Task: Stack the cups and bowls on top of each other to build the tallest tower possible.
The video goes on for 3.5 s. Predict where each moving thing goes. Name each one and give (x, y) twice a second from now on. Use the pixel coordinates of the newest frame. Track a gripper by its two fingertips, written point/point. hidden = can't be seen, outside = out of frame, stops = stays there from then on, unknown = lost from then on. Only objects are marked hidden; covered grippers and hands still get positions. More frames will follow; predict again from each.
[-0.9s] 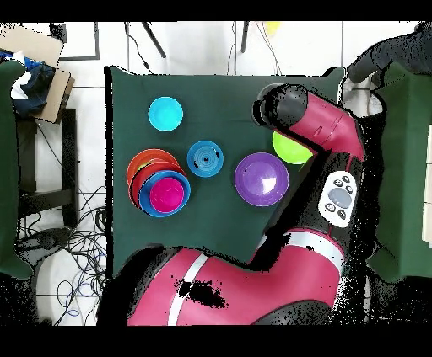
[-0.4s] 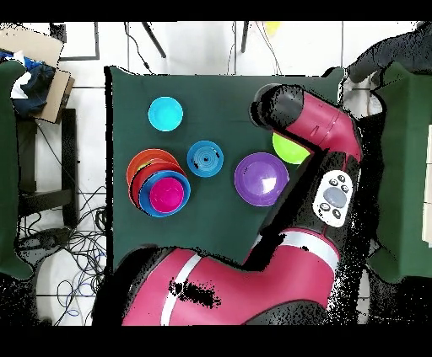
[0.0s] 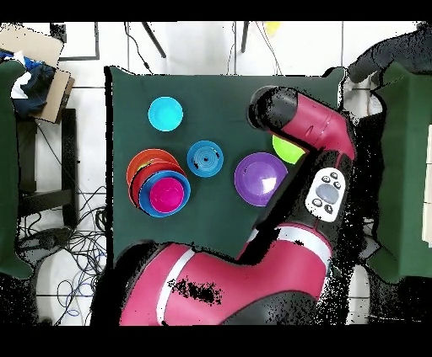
gripper: (281, 103)/(285, 116) (278, 112)/(282, 124) (276, 117)/(279, 129) stops

